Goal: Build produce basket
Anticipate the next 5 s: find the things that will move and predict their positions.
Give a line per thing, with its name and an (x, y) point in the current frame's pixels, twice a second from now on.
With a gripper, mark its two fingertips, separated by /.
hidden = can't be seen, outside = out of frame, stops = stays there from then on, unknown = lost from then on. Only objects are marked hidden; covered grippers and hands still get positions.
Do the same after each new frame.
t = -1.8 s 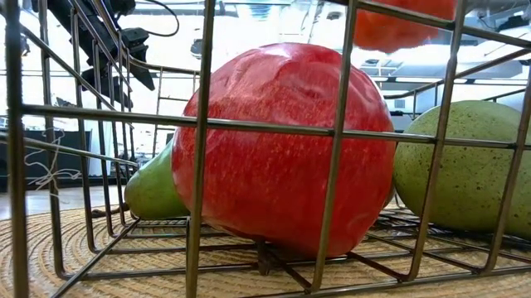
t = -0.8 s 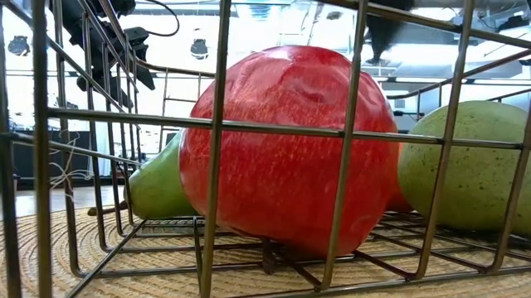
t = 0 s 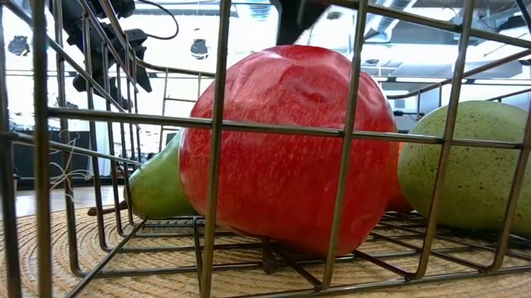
wire basket: (305, 141) (305, 141) (308, 142) (282, 141) (272, 136) stops
red pomegranate: (290, 151) (290, 151) (293, 151) (225, 151) (175, 153) stops
large speckled green pear: (490, 168) (490, 168) (491, 169) (468, 170) (429, 173) stops
orange-red pepper: (400, 172) (400, 172) (401, 172) (384, 173) (359, 173) stops
dark green lime: hidden hidden hidden hidden hidden hidden hidden hidden hidden (348, 146) (338, 91)
robot's right gripper: (299, 42)/(279, 64) (301, 104)/(289, 109) (297, 106)/(292, 109) (289, 112)/(288, 113) (288, 112)/(286, 116) (268, 34)/(266, 61) (350, 44)/(340, 58) (375, 132)/(353, 131) (371, 183)/(345, 179) (362, 174)/(346, 172) (321, 1)/(317, 29)

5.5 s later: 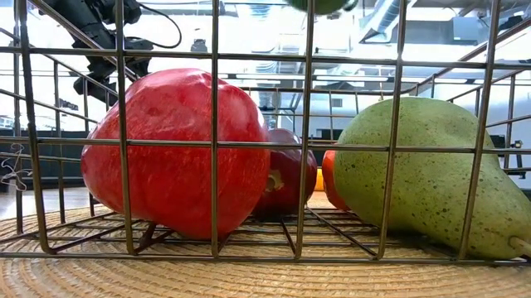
red pomegranate: (178, 154) (178, 154) (116, 147) (123, 148) stops
dark green lime: (319, 0) (325, 0) (293, 147) (297, 148) stops
light green cucumber: hidden hidden hidden hidden hidden hidden hidden hidden (343, 8) (335, 13) (317, 52)
robot's right gripper: outside outside/(284, 5) outside/(292, 26) (347, 20)/(347, 38) (379, 141)/(381, 140) (383, 193)/(385, 189) (383, 190)/(384, 189) (362, 109)/(366, 113) outside/(320, 12) outside/(302, 7) (346, 89)/(329, 98)

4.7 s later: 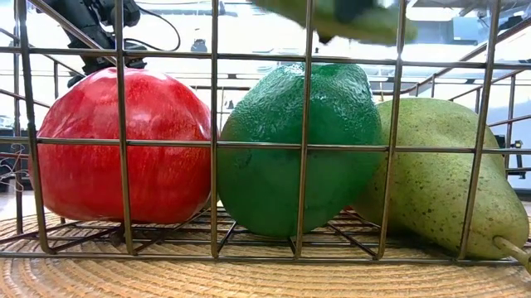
red pomegranate: (125, 148) (125, 148) (125, 148) (125, 148) (125, 148) (125, 148) (125, 148) (125, 148) (124, 148) (137, 154) (137, 154)
large speckled green pear: (431, 175) (431, 175) (431, 175) (431, 175) (431, 175) (431, 175) (431, 175) (431, 175) (431, 175) (418, 174) (418, 174)
dark green lime: (299, 149) (299, 149) (299, 149) (299, 149) (299, 149) (299, 149) (299, 149) (299, 149) (297, 150) (281, 154) (281, 154)
light green cucumber: (332, 15) (308, 77) hidden hidden hidden hidden hidden hidden hidden hidden hidden
robot's left gripper: (121, 116)/(144, 106) (121, 116)/(144, 106) (121, 116)/(144, 106) (121, 116)/(145, 106) (119, 116)/(146, 106) (116, 116)/(145, 107) (179, 92)/(200, 68) (249, 113)/(272, 101) (270, 154)/(293, 153) (279, 128)/(293, 124) (266, 115)/(266, 114)
robot's right gripper: (333, 33)/(321, 50) (342, 90)/(323, 101) (308, 17)/(294, 41) (313, 64)/(324, 68) (331, 115)/(328, 116) (335, 153)/(330, 155) (337, 101)/(339, 106) (346, 85)/(348, 94) (355, 84)/(358, 95) stops

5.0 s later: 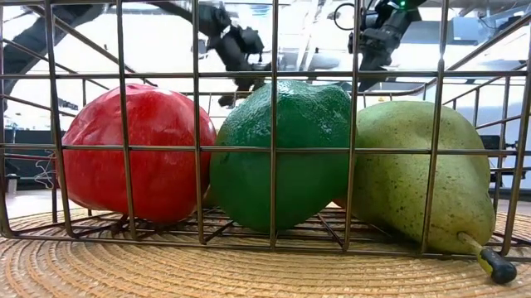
wire basket: (265, 132) (265, 132) (265, 132) (265, 132) (266, 133) (267, 134) (263, 138) (259, 141) stops
red pomegranate: (137, 154) (137, 154) (137, 154) (137, 154) (126, 154) (115, 155) (100, 155) (90, 156) stops
large speckled green pear: (418, 174) (418, 174) (418, 174) (418, 174) (406, 173) (395, 172) (355, 172) (317, 172) stops
orange-red pepper: (352, 175) (352, 175) (352, 175) (352, 175) hidden hidden hidden (405, 177) stops
dark green lime: (281, 154) (281, 154) (281, 154) (281, 154) (261, 154) (240, 154) (198, 154) (163, 155) stops
light green cucumber: hidden hidden hidden hidden hidden hidden (350, 121) (386, 118) stops
robot's left gripper: (266, 115)/(266, 114) (261, 133)/(261, 133) (267, 142)/(267, 142) (264, 142)/(264, 142) (260, 146)/(260, 146) (267, 155)/(267, 155) (275, 160)/(275, 160) (283, 124)/(283, 124) (234, 72)/(241, 69) (202, 32)/(220, 20) (191, 32)/(207, 23)
robot's right gripper: (355, 84)/(358, 95) (355, 122)/(361, 131) (330, 148)/(336, 150) (321, 176)/(323, 177) (332, 150)/(324, 154) (331, 159)/(330, 160) (318, 182)/(313, 183) (320, 140)/(312, 143) (288, 120)/(302, 131) (283, 154)/(309, 164) (273, 149)/(304, 162)

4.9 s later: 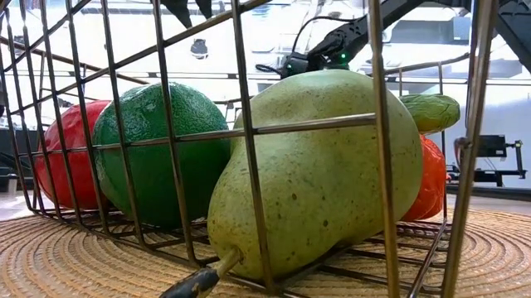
wire basket: (259, 141) (257, 141) (256, 141) (256, 141) (256, 141) (256, 141) (256, 141) (268, 141) (316, 141) stops
red pomegranate: (90, 156) (90, 156) (91, 156) (91, 156) (91, 156) (91, 156) (91, 156) (103, 155) (154, 153) (169, 155) (170, 156)
large speckled green pear: (317, 172) (315, 172) (314, 172) (313, 172) (313, 172) (313, 172) (312, 172) (350, 169) (511, 161) stops
dark green lime: (163, 155) (163, 155) (163, 155) (163, 155) (163, 155) (163, 155) (163, 155) (190, 154) (300, 148) (304, 145) (303, 145)
long yellow-orange pepper: hidden hidden hidden hidden hidden (355, 0) (348, 14) (353, 66) (449, 57) (456, 59) (456, 60)
robot's left gripper: (191, 32)/(207, 22) (191, 32)/(204, 23) (191, 32)/(204, 23) (190, 29)/(202, 20) (186, 21)/(196, 1) (172, 49)/(188, 17) (145, 93)/(167, 66) (117, 92)/(141, 57) (151, 30)/outside (153, 7)/outside (141, 22)/outside
robot's right gripper: (277, 151)/(308, 164) (266, 171)/(300, 183) (279, 177)/(301, 184) (283, 113)/(298, 123) (262, 17)/(269, 46) outside outside/(325, 35) outside/(317, 28) outside/(332, 28) (257, 80)/(289, 102) (234, 147)/(270, 162)

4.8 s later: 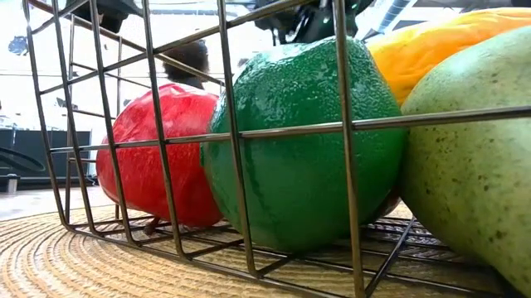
long yellow-orange pepper: (456, 60) (456, 60) (456, 60) (456, 60) (456, 60) (455, 61) (451, 65) stops
red-orange mango: hidden hidden hidden hidden (280, 26) (286, 50) (269, 48) (260, 46) stops
robot's left gripper: (145, 18)/outside (138, 31)/outside (141, 35)/outside (141, 37)/outside (141, 42)/(160, 0) (143, 44)/(163, 3) (153, 49)/(175, 14) (133, 40)/(153, 7) (124, 49)/(144, 21) (186, 74)/(202, 51) (202, 99)/(221, 78)
robot's right gripper: (245, 133)/(280, 149) (244, 176)/(282, 185) (255, 180)/(277, 183) (249, 6)/(271, 36) (248, 31)/(276, 70) (272, 35)/(304, 83) (229, 28)/(266, 62) (222, 118)/(258, 131) (265, 76)/(293, 90) (277, 99)/(299, 108) (255, 146)/(277, 151)

